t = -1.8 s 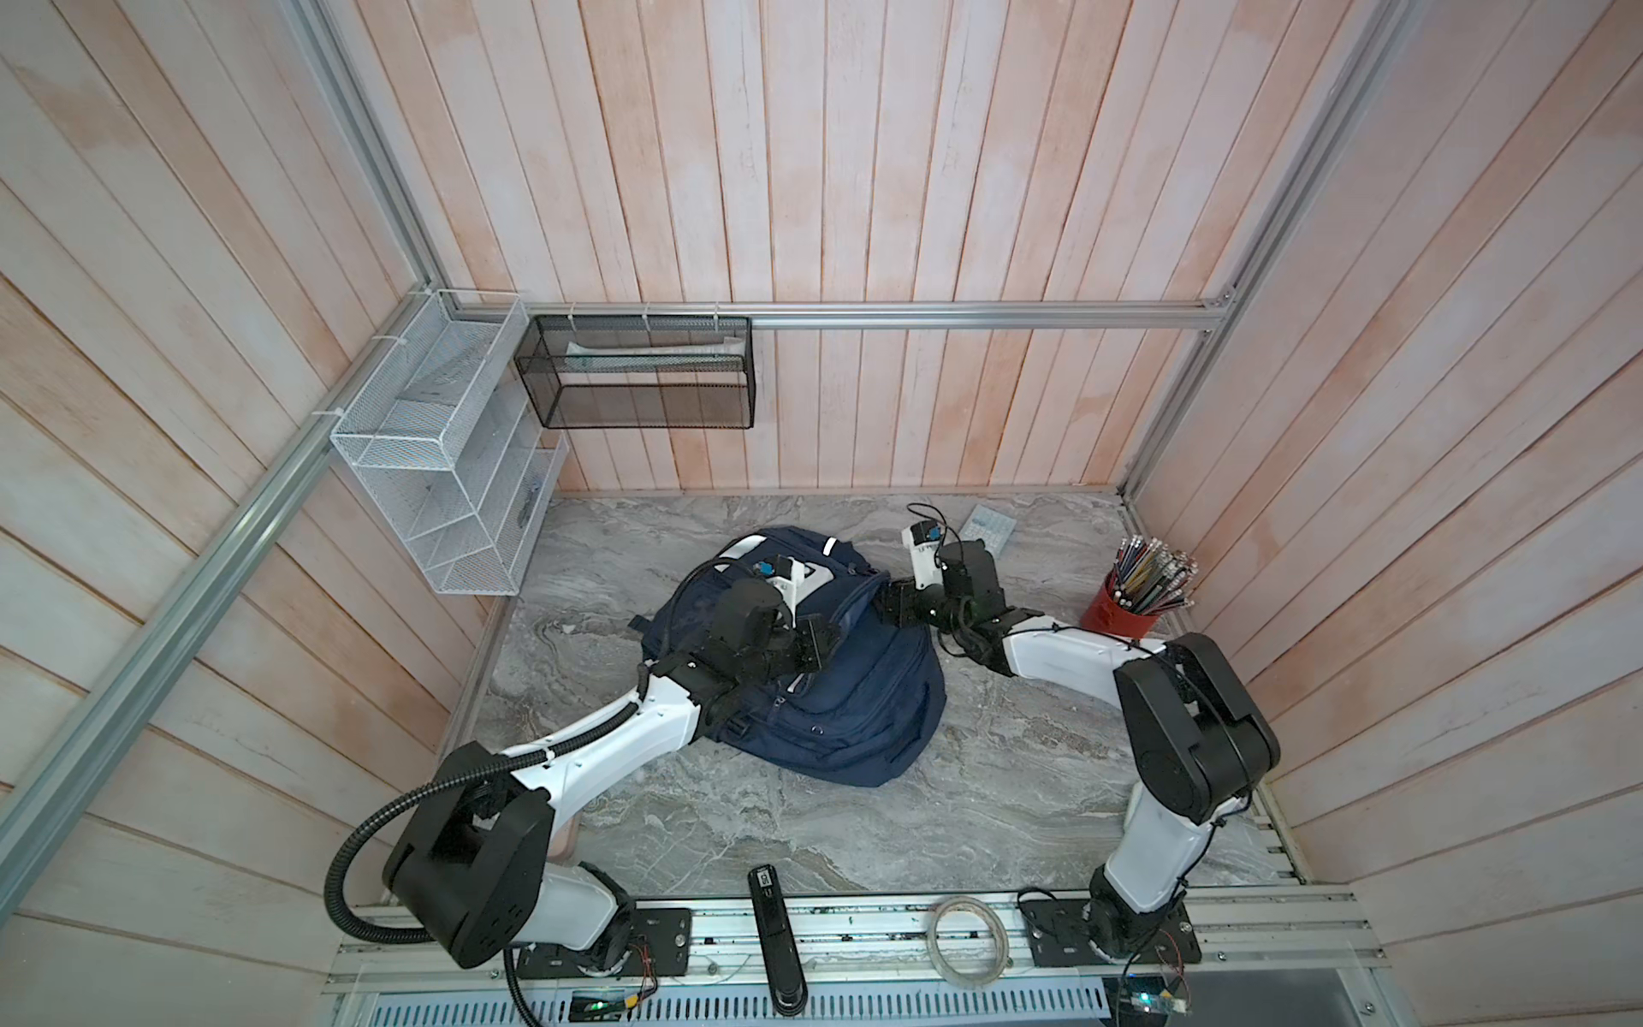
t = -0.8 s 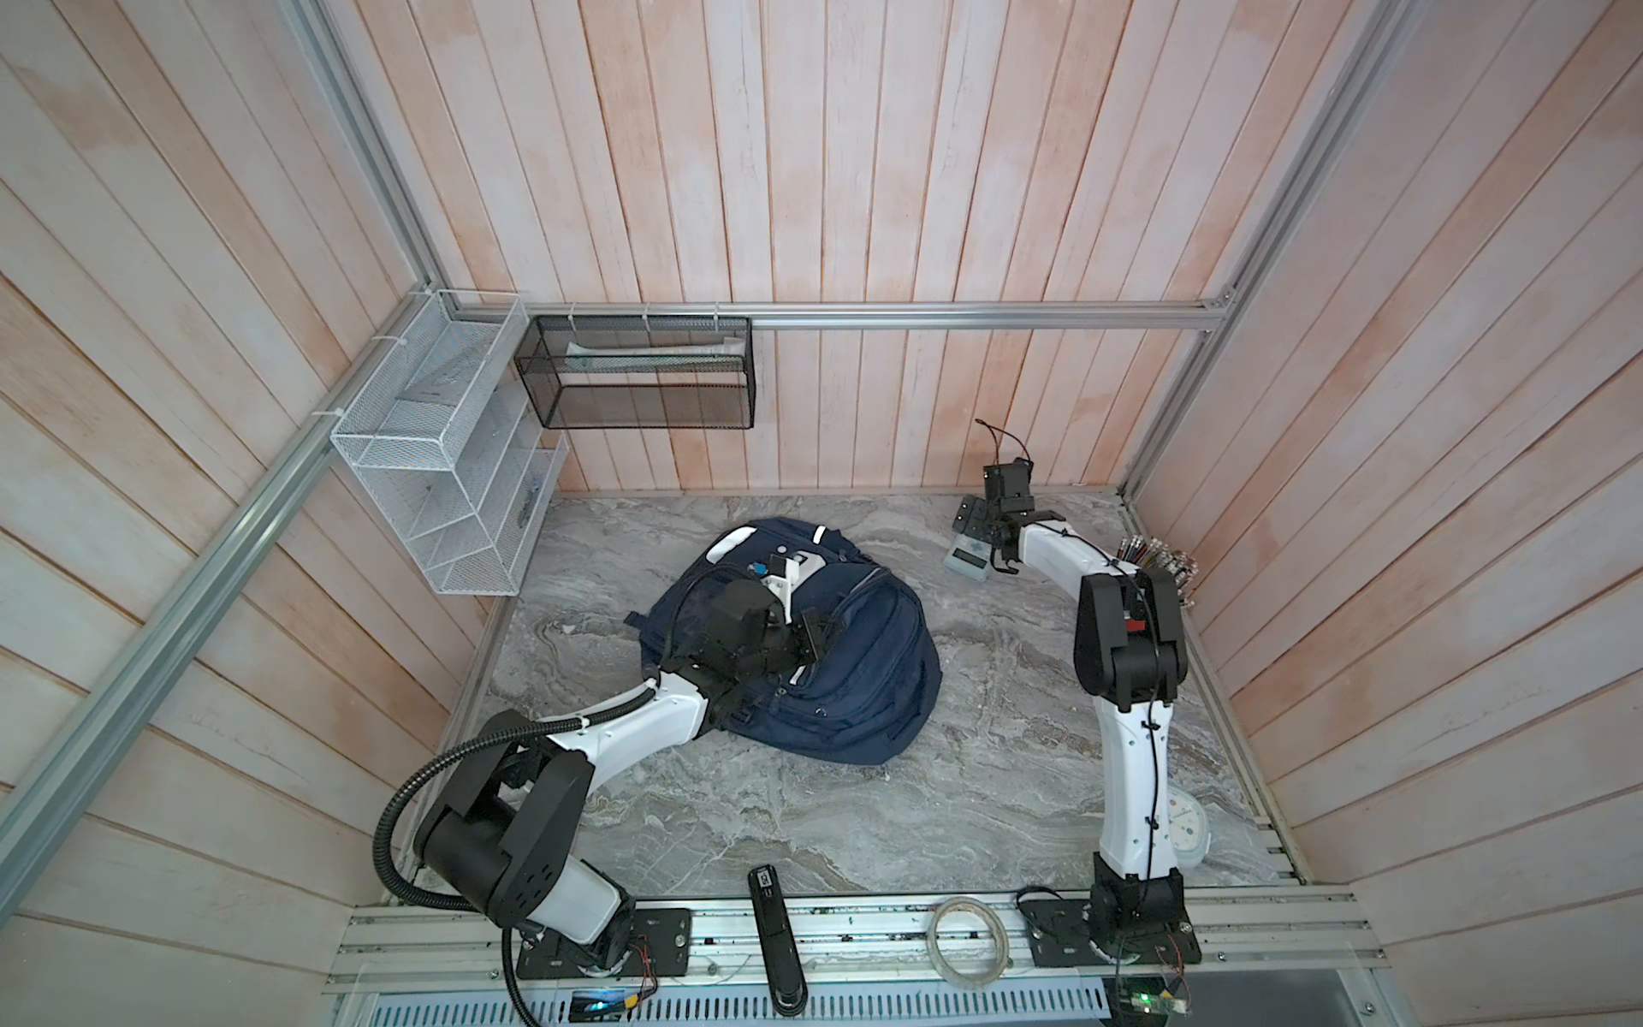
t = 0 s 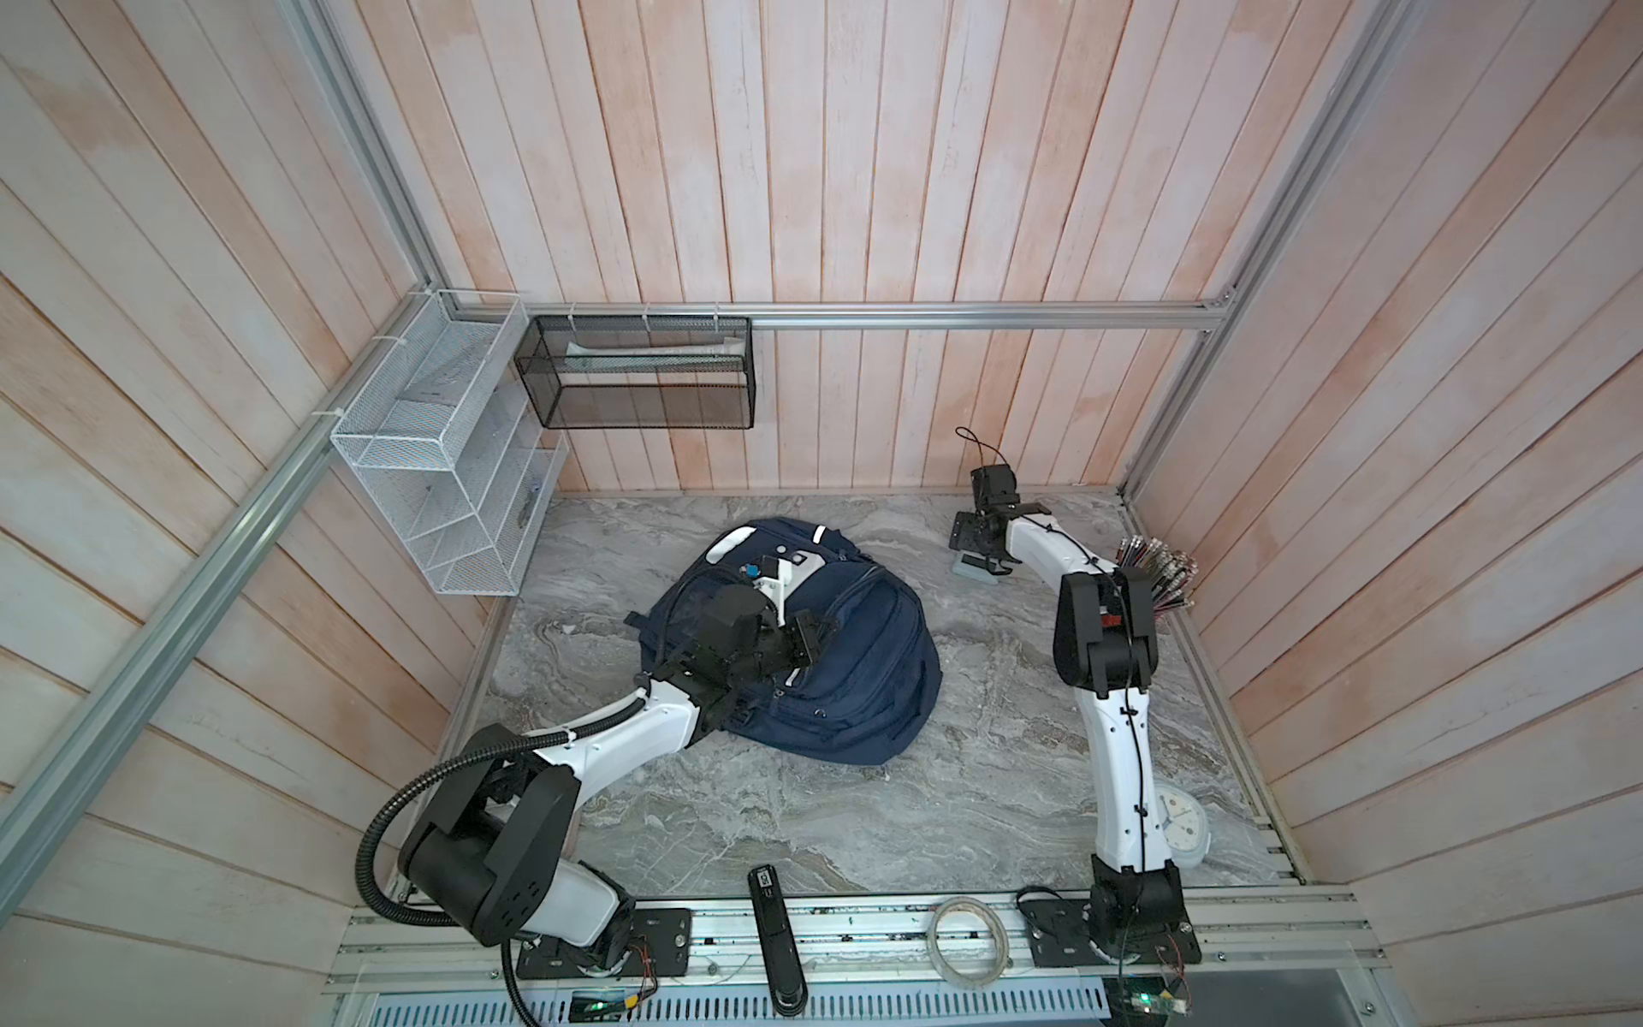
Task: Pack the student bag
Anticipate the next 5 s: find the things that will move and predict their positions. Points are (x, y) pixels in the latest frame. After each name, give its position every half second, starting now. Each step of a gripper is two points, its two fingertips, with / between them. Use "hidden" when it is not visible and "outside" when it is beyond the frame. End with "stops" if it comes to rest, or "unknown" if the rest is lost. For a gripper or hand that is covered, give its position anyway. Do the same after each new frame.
light grey calculator: (981, 549) (989, 631) (980, 633) (923, 628) (894, 636) (880, 644) (866, 658) (859, 659) (857, 657) hidden hidden
robot's left gripper: (834, 624)/(835, 623) (843, 629)/(843, 629) (868, 603)/(869, 603) (868, 596)/(868, 596) (865, 602)/(866, 602) (870, 606)/(870, 606) (872, 611)/(872, 611) (872, 612)/(872, 612) (872, 612)/(872, 612) (873, 612)/(874, 612) (875, 614)/(888, 610)
robot's right gripper: (960, 538)/(1002, 547) (965, 612)/(1011, 618) (965, 621)/(1014, 626) (886, 632)/(933, 629) (857, 611)/(910, 611) (874, 652)/(901, 654) (856, 633)/(881, 637) (874, 676)/(902, 666) (862, 688)/(894, 669) (840, 656)/(869, 645) (885, 669)/(920, 654)

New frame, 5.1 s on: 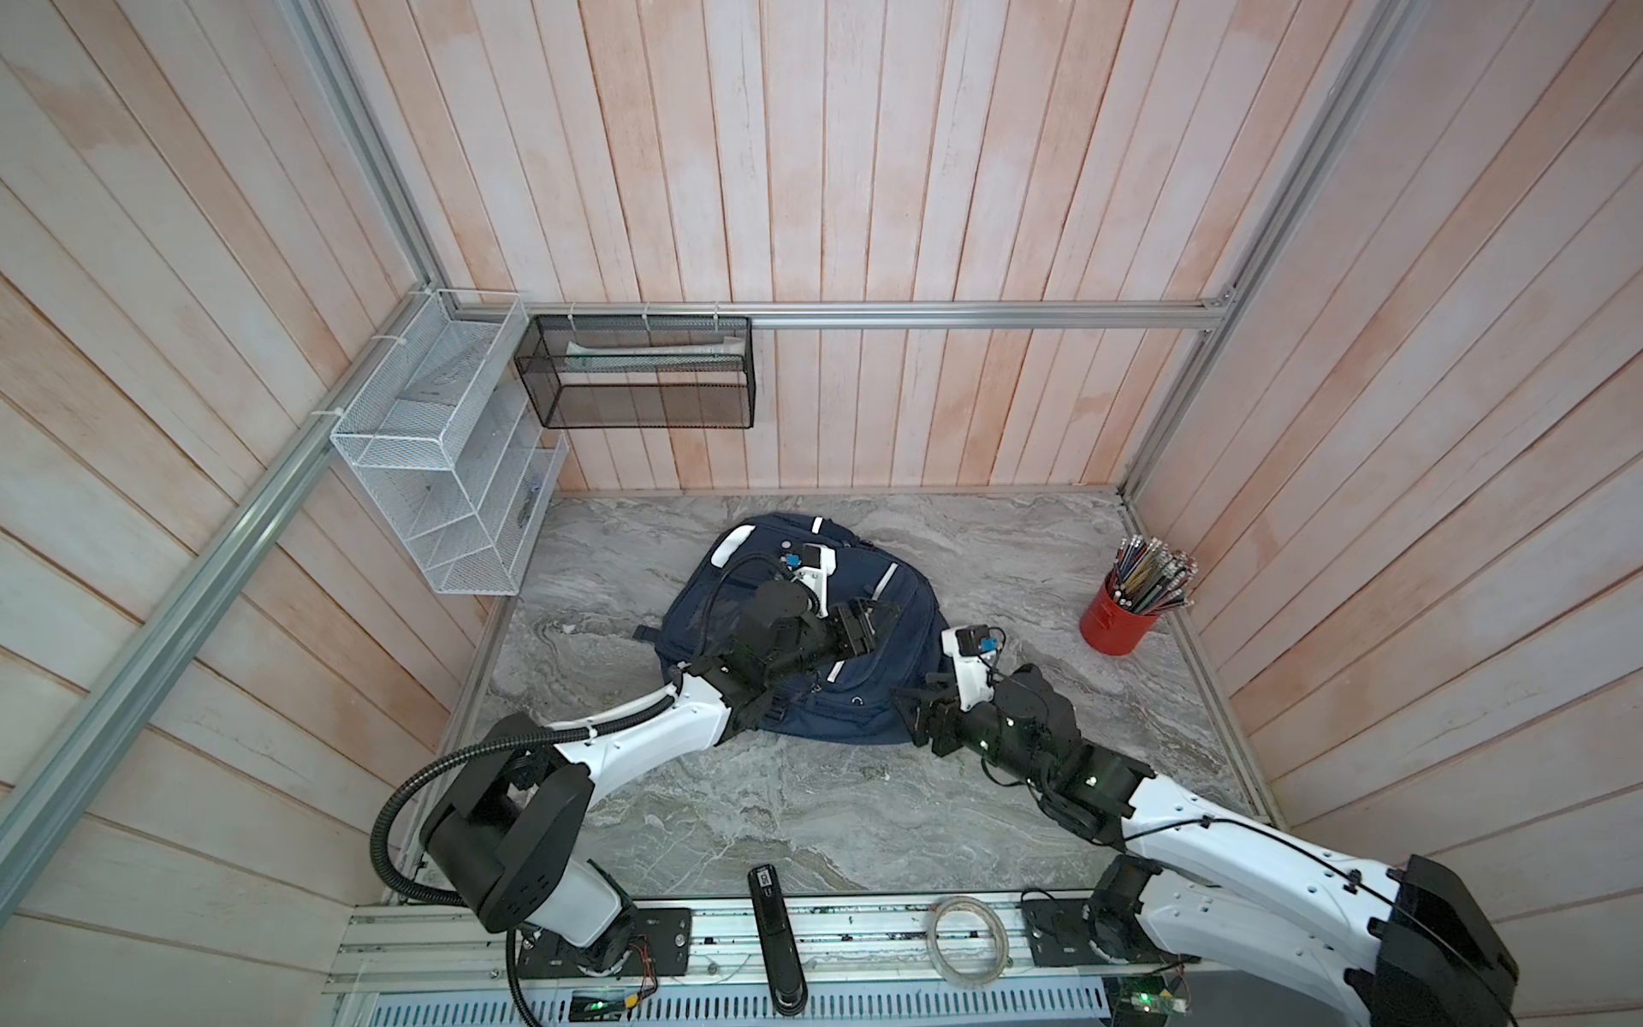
robot's left gripper: (873, 617)/(898, 609) (790, 652)/(816, 642) (786, 668)/(813, 656) (773, 669)/(799, 657) (807, 656)/(807, 656) (814, 662)/(814, 662) (815, 663)/(816, 663) (766, 619)/(781, 610) (765, 685)/(790, 670) (790, 673)/(791, 672) (787, 671)/(789, 670)
robot's right gripper: (890, 692)/(924, 679) (833, 713)/(867, 703) (801, 720)/(835, 711) (808, 696)/(816, 693) (822, 705)/(824, 704) (880, 707)/(882, 707) (910, 690)/(912, 689) (832, 719)/(833, 718) (798, 717)/(800, 716) (825, 711)/(827, 710) (908, 673)/(909, 673)

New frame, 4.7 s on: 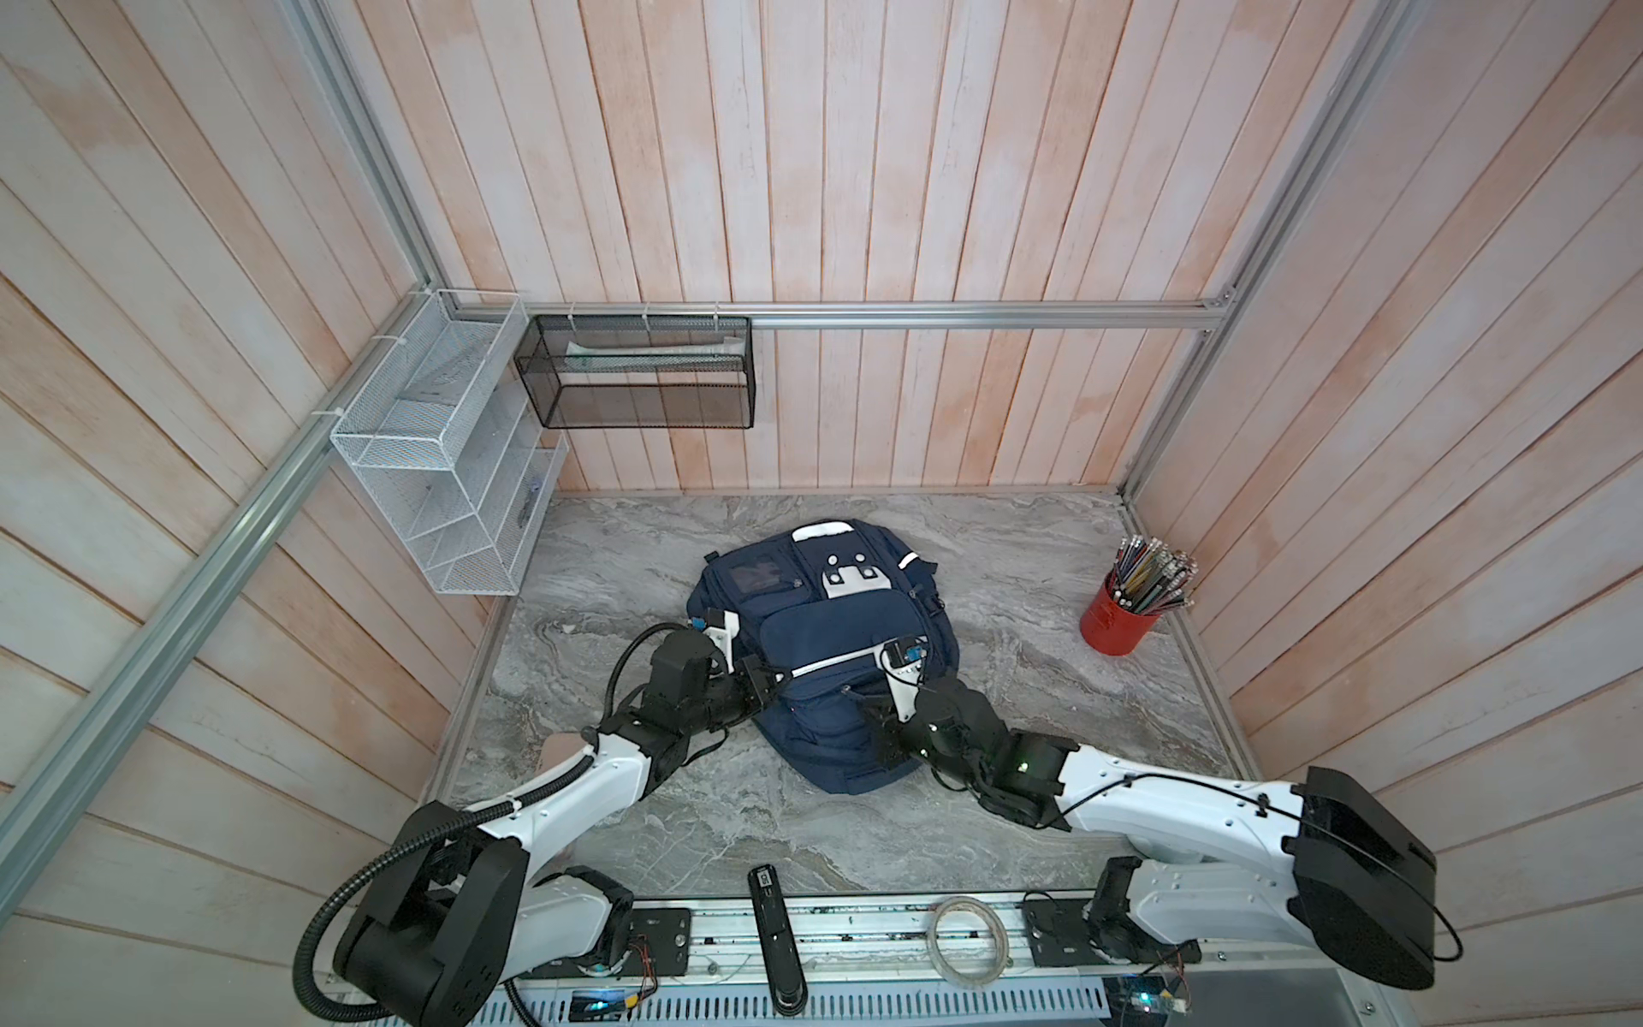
robot's left gripper: (785, 674)/(787, 673) (786, 672)/(788, 671) (779, 661)/(780, 660) (775, 662)/(776, 661) (773, 660)/(774, 659) (765, 659)/(767, 658) (752, 653)/(754, 651) (689, 625)/(713, 609) (770, 679)/(783, 670) (782, 674)/(783, 674) (852, 713)/(868, 707)
robot's right gripper: (863, 701)/(865, 700) (907, 676)/(909, 675) (897, 685)/(913, 679) (879, 683)/(907, 666) (867, 676)/(873, 671) (905, 666)/(907, 665) (898, 672)/(900, 671) (802, 719)/(803, 718) (795, 722)/(796, 721) (864, 694)/(866, 694) (924, 663)/(945, 659)

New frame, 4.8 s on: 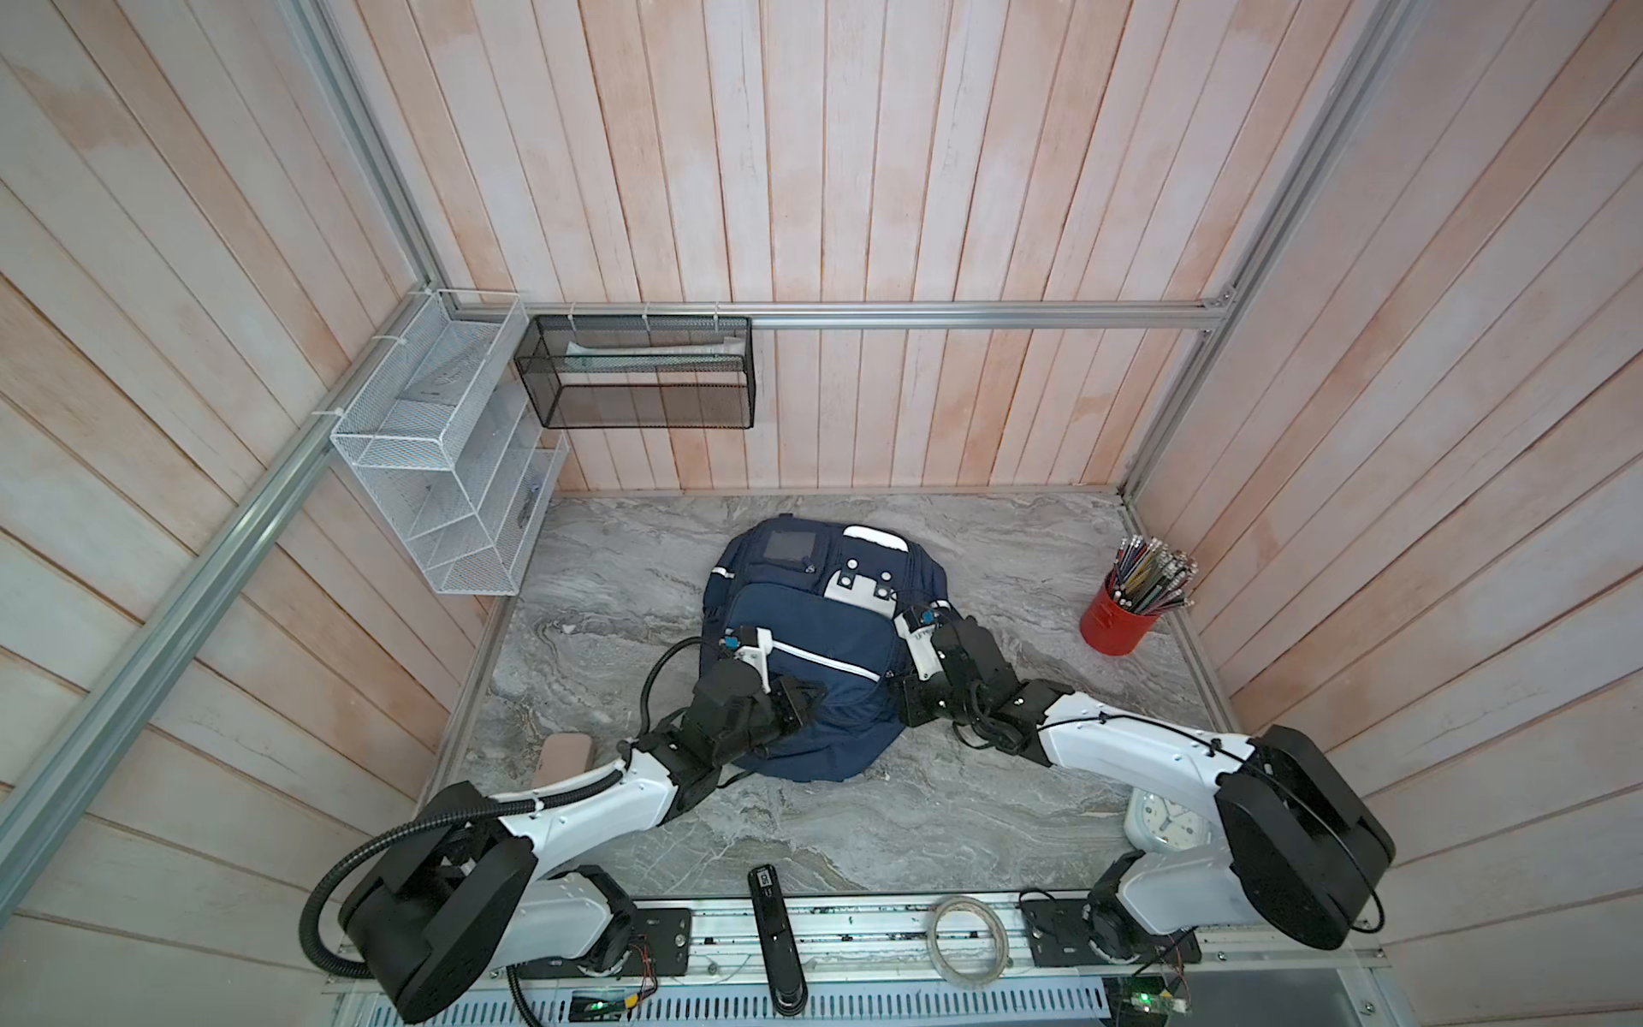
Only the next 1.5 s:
robot's left gripper: (825, 692)/(825, 691) (843, 689)/(878, 686) (658, 628)/(723, 631) (594, 628)/(655, 622)
robot's right gripper: (892, 681)/(894, 680) (950, 637)/(994, 635) (1050, 627)/(1111, 635) (1054, 629)/(1116, 638)

